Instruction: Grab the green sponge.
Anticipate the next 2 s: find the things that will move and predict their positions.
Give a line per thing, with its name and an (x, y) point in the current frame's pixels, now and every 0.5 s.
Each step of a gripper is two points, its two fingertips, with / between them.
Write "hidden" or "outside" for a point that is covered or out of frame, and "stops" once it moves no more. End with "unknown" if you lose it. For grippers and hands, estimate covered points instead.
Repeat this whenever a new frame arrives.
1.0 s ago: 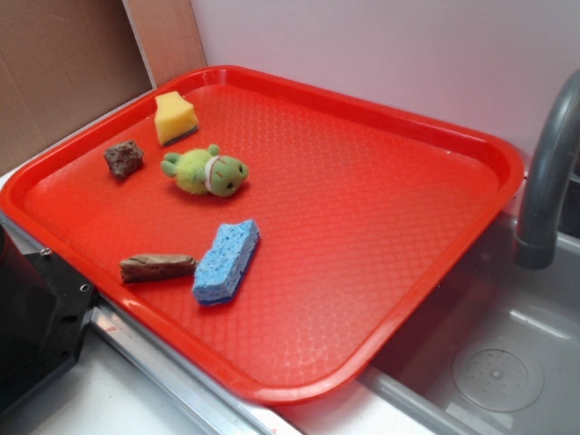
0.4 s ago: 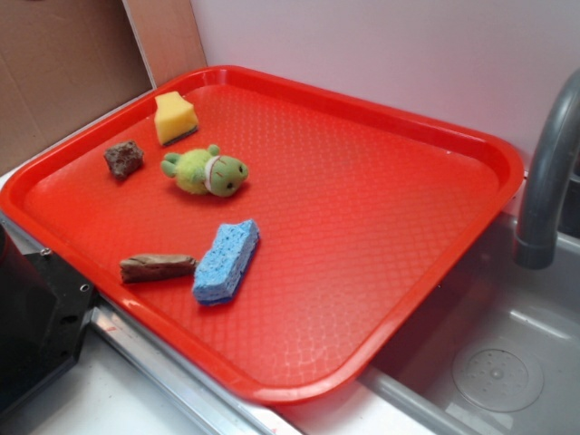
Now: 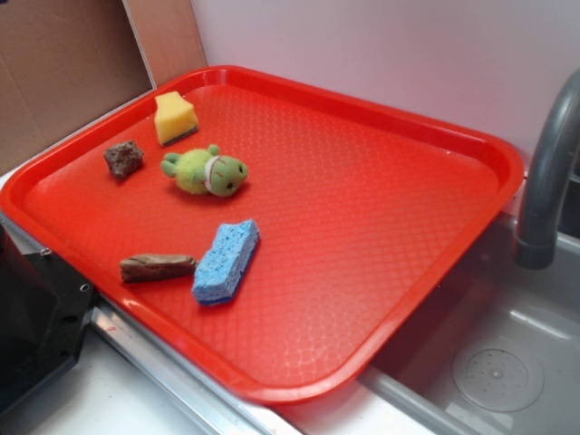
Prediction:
yellow sponge with green scouring pad: (176, 118) (176, 118) (176, 118) (180, 116) (181, 106)
robot's right gripper: (7, 0)/outside (92, 53)/(161, 34) (149, 104)/(208, 88) (162, 126)/(217, 112) (173, 125)/(206, 120)

